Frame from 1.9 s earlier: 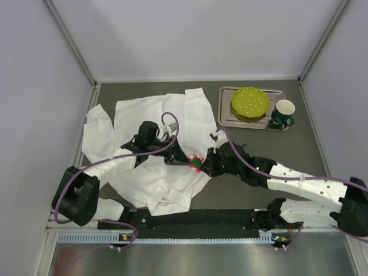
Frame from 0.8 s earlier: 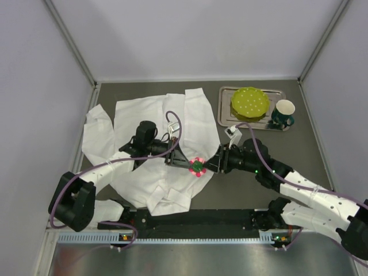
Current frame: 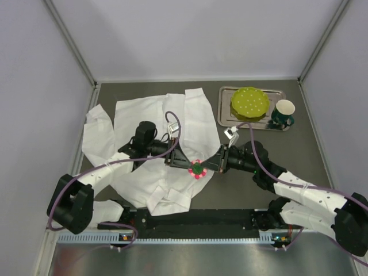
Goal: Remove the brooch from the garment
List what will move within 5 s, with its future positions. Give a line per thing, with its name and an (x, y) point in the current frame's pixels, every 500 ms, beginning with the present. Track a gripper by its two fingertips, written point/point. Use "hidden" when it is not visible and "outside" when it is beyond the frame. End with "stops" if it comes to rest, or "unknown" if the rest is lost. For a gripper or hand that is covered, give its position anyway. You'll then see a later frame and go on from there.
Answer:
pink flower brooch: (197, 169) (198, 167) (198, 166) (199, 165) (199, 163) (199, 162) stops

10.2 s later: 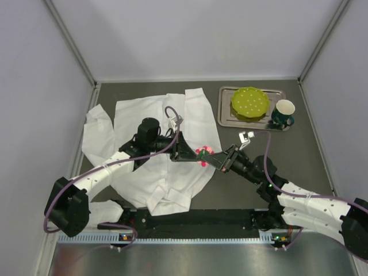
pink flower brooch: (204, 156) (205, 155) (203, 153) (201, 151) (201, 156) (201, 158) (200, 154) (195, 151) (188, 152) stops
robot's left gripper: (199, 158)/(199, 158) (200, 157)/(200, 157) (199, 155)/(199, 155) (197, 155)/(197, 155) (196, 159)/(196, 159) (195, 163)/(195, 163) (198, 157)/(198, 157) (193, 149)/(193, 149) (185, 153)/(185, 153) stops
robot's right gripper: (203, 156)/(204, 156) (205, 155)/(205, 155) (208, 152)/(209, 153) (213, 154)/(216, 155) (206, 161)/(213, 159) (206, 168)/(213, 162) (210, 165)/(220, 156) (198, 165)/(207, 150) (192, 162)/(198, 151) (185, 160)/(189, 152) (184, 156)/(186, 153)

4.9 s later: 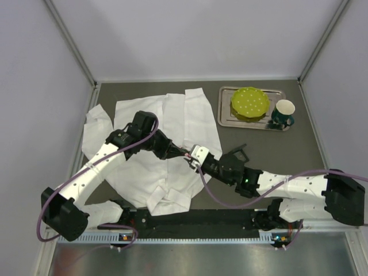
pink flower brooch: (186, 152) (183, 149) (195, 150) (209, 150) (236, 159) (242, 164) (245, 160) (242, 160) (241, 158) (241, 155) (240, 155)
robot's left gripper: (184, 153)/(184, 153) (184, 150)/(184, 150) (186, 154)/(188, 150) (190, 142)/(196, 132) (196, 140)/(202, 136) (198, 139)/(205, 136) (198, 140)/(205, 138) stops
robot's right gripper: (184, 157)/(187, 153) (184, 151)/(184, 151) (191, 154)/(191, 154) (211, 152)/(211, 152) (238, 161)/(238, 161) (245, 163)/(245, 163) (248, 159)/(248, 159) (245, 159)/(245, 159) (245, 158)/(245, 158) (244, 155)/(244, 155) (244, 155)/(244, 155)

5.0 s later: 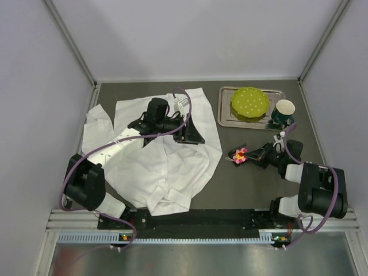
robot's left gripper: (199, 142)/(205, 141) (199, 142)/(205, 141) (199, 142)/(205, 141) (199, 143)/(205, 142) (199, 143)/(205, 142) (199, 143)/(205, 142) (199, 143)/(205, 142) (199, 143)/(205, 142) (199, 144)/(205, 143) (197, 144)/(205, 144) (162, 125)/(173, 128)
robot's right gripper: (244, 155)/(244, 155) (243, 155)/(243, 155) (243, 154)/(244, 154) (244, 154)/(246, 156) (245, 155)/(245, 155) (244, 155)/(244, 155) (242, 156)/(242, 157) (243, 155)/(246, 158) (244, 153)/(251, 158) (246, 151)/(258, 156) (227, 146)/(246, 145)

